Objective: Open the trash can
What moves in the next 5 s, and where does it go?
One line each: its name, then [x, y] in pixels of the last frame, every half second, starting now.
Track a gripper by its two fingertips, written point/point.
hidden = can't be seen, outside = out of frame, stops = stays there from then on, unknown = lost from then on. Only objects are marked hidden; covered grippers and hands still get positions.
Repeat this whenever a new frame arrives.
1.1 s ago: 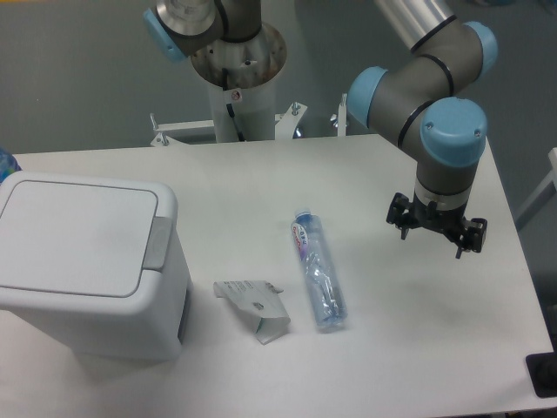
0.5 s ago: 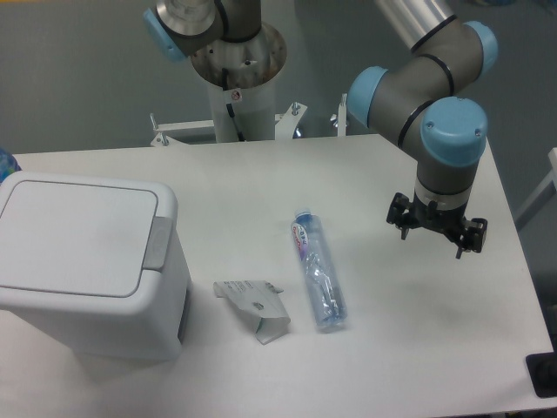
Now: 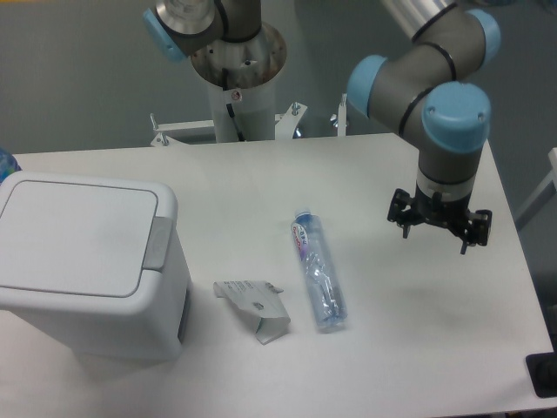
white trash can lid: [75, 238] [75, 238] [75, 238] [75, 238] [75, 238] [75, 238] [75, 238] [75, 238] [75, 238] [45, 220] [15, 207]
gripper: [465, 248]/[412, 233] [429, 241]/[370, 238] [388, 238]/[322, 238] [322, 255]/[254, 244] [264, 265]/[196, 251] [246, 264]/[179, 251] [240, 265]/[174, 255] [235, 264]/[170, 253] [231, 264]/[166, 252] [231, 264]/[167, 253] [236, 265]/[169, 253]

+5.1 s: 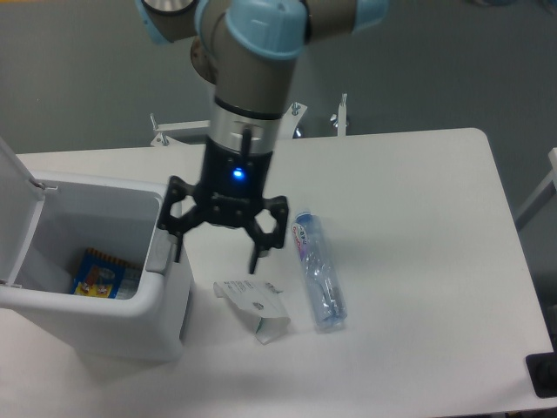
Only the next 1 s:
gripper: [244, 267]/[175, 256] [352, 283]/[288, 279] [439, 276]/[379, 273]

